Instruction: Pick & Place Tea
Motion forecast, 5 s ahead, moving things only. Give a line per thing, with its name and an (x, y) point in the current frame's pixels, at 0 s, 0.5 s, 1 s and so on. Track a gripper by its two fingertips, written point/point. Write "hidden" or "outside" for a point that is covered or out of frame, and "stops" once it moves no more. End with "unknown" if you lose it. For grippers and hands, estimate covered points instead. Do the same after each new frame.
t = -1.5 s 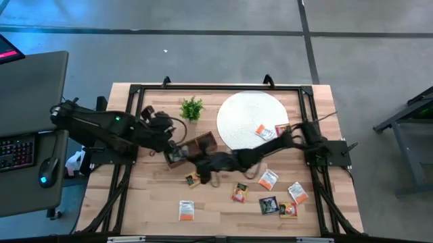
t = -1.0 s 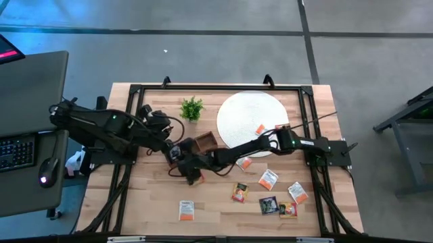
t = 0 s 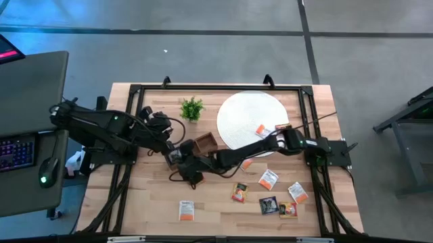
dark purple tea packet: (269, 205) (269, 205) (269, 205) (269, 205) (268, 205) (262, 203) (243, 186) (203, 150) (178, 155) stops
robot's left gripper: (170, 124)/(173, 129) (175, 133)/(178, 138) (170, 134)/(173, 139) (170, 133)/(174, 138) (171, 130)/(174, 134) (171, 130)/(175, 134) (171, 129)/(175, 133) (171, 128)/(175, 132) (169, 130)/(173, 135) (169, 133)/(172, 138) (169, 138)/(172, 142)
robot's right gripper: (179, 162)/(178, 159) (214, 153)/(213, 149) (255, 176)/(254, 172) (262, 198)/(260, 190) (269, 206)/(267, 198) (264, 200)/(263, 200) (242, 179)/(242, 179) (202, 147)/(202, 147) (180, 154)/(180, 153) (180, 154)/(180, 153) (179, 157)/(181, 151)

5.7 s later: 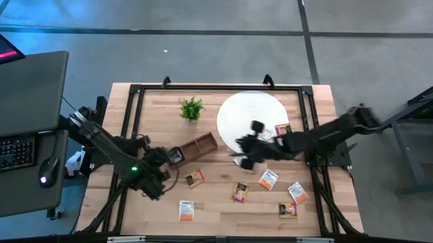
robot's left gripper: (164, 152)/(164, 152) (179, 163)/(179, 163) (180, 160)/(180, 160) (183, 157)/(183, 157) (186, 160)/(186, 162) (191, 175)/(194, 180) (188, 176)/(191, 181) (180, 169)/(184, 174) (182, 180)/(187, 184) (190, 183)/(193, 188) (202, 176)/(204, 180)
robot's right gripper: (236, 141)/(236, 140) (247, 133)/(247, 133) (246, 135)/(246, 134) (246, 140)/(246, 140) (236, 151)/(236, 149) (230, 156)/(230, 149) (228, 159)/(227, 153) (227, 159)/(227, 152) (227, 159)/(227, 152) (227, 160)/(226, 153) (228, 172)/(226, 166)

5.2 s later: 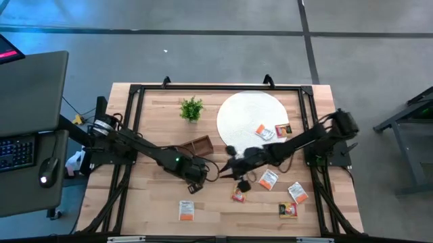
yellow and red tea packet: hidden hidden (193, 182) (194, 182) (195, 181) (196, 181) (196, 181) (195, 181) (194, 179) (188, 171) (183, 163)
robot's left gripper: (194, 174)/(196, 177) (187, 172)/(189, 175) (181, 166)/(182, 169) (166, 153)/(167, 156) (181, 170)/(182, 173) (191, 178)/(193, 184) (190, 176)/(193, 181) (190, 178)/(192, 182) (190, 180)/(190, 180) (181, 149)/(181, 149) (181, 144)/(181, 144)
robot's right gripper: (219, 179)/(218, 175) (201, 190)/(201, 190) (200, 187)/(200, 187) (202, 187)/(202, 187) (198, 182)/(198, 182) (201, 183)/(201, 183) (202, 184)/(202, 184) (202, 182)/(202, 182) (202, 180)/(202, 179) (213, 169)/(213, 169) (218, 170)/(218, 169)

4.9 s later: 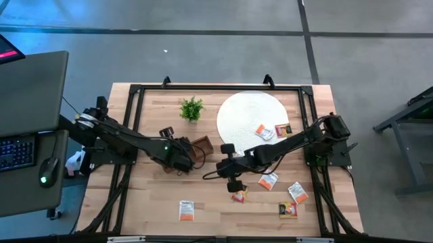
yellow and red tea packet: (183, 164) (184, 161) (185, 160) (186, 158) (188, 156) stops
yellow and red tea packet: (239, 192) (239, 192) (239, 192) (239, 192) (239, 192) (239, 192) (234, 187) (219, 169) (203, 161) (187, 154) (187, 154)
robot's left gripper: (181, 144)/(181, 144) (180, 146)/(180, 147) (178, 143)/(180, 148) (187, 136)/(190, 143) (186, 135)/(189, 141) (185, 135)/(188, 141) (183, 136)/(186, 142) (170, 124)/(174, 130) (165, 119)/(170, 124) stops
robot's right gripper: (218, 170)/(218, 170) (219, 170)/(219, 169) (222, 169)/(222, 168) (245, 172)/(245, 168) (243, 188)/(243, 180) (243, 192)/(243, 185) (243, 187)/(243, 187) (219, 155)/(219, 155) (187, 146)/(187, 146) (186, 150)/(185, 149) (194, 143)/(193, 140)

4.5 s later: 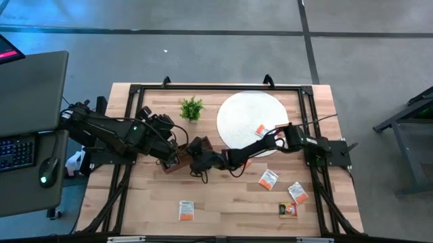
yellow and red tea packet: (283, 130) (283, 130) (283, 130) (283, 130) hidden hidden hidden hidden hidden hidden (271, 132)
robot's right gripper: (186, 150)/(185, 149) (194, 143)/(193, 140) (215, 138)/(215, 136) (256, 128)/(258, 125) (273, 127)/(279, 124) (284, 130)/(289, 129) (286, 130)/(293, 129) (287, 132)/(291, 132) (282, 127)/(282, 127) (270, 131)/(270, 131) (271, 130)/(275, 129)

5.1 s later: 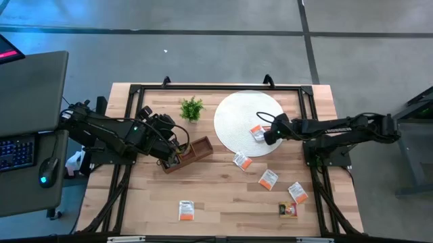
yellow and red tea packet: (271, 132) (270, 132) (269, 132) (267, 131) (265, 130) (254, 126) (213, 140) (195, 149) (186, 154) stops
white and orange tea packet: (258, 133) (258, 133) (257, 134) (255, 133) (253, 133) (248, 132) (240, 140) stops
robot's right gripper: (272, 131)/(277, 129) (270, 131)/(276, 130) (268, 131)/(273, 129) (271, 131)/(277, 129) (271, 130)/(273, 129) (262, 123)/(262, 123) (219, 134)/(219, 134) (186, 152)/(186, 152) (186, 150)/(185, 148) (191, 153)/(189, 147) (230, 170)/(229, 164)

